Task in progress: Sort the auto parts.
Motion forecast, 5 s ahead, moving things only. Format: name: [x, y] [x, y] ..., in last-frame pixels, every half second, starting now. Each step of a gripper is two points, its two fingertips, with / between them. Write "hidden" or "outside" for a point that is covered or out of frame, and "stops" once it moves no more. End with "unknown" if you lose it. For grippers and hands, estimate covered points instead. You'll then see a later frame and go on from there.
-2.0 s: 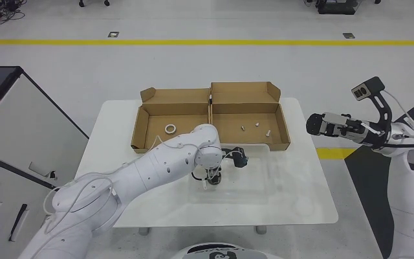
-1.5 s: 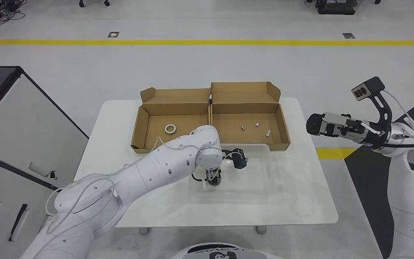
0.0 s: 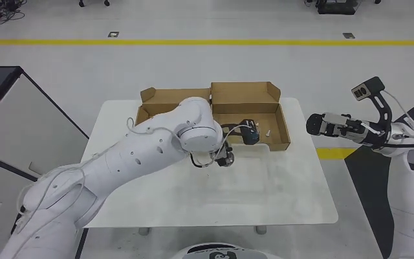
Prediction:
round metal flange: [227, 159] [213, 145] [199, 131] [184, 118] [162, 108] [99, 90] [98, 90] [114, 95] [72, 63] [156, 90] [122, 89]
robot's left gripper: [225, 154]/[226, 160] [226, 124]/[229, 129] [213, 108]/[208, 116] [197, 114]/[185, 123] [185, 106]/[170, 115] [114, 83]/[88, 90] [150, 90]/[129, 97] [153, 93]/[132, 100] [93, 60]/[69, 65] [164, 85]/[148, 90] [136, 83]/[114, 89]

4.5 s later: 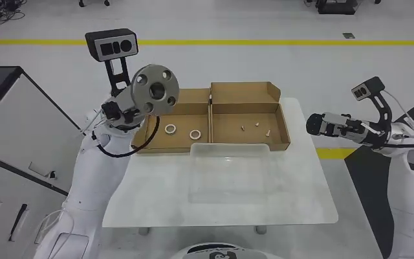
round metal flange: [156, 90] [122, 89] [115, 93] [148, 97] [203, 103] [213, 111] [179, 112] [171, 119] [165, 122] [157, 125] [155, 129]
robot's left gripper: [164, 85]/[148, 90] [136, 83]/[114, 89] [128, 88]/[104, 94] [145, 88]/[124, 93] [212, 101]/[210, 104] [211, 108]/[213, 110] [176, 110]/[180, 112] [167, 117]/[171, 119] [162, 119]/[167, 120] [152, 122]/[157, 123] [152, 127]/[156, 128]

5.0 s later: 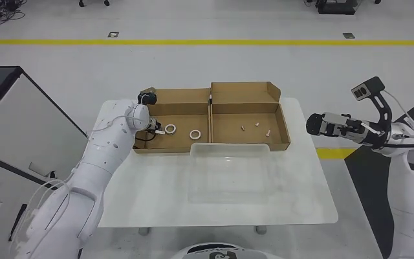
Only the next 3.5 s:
robot's left gripper: [152, 127]/[156, 128] [152, 130]/[160, 131] [144, 124]/[173, 127] [160, 113]/[185, 119] [172, 120]/[177, 138] [170, 123]/[170, 145] stops

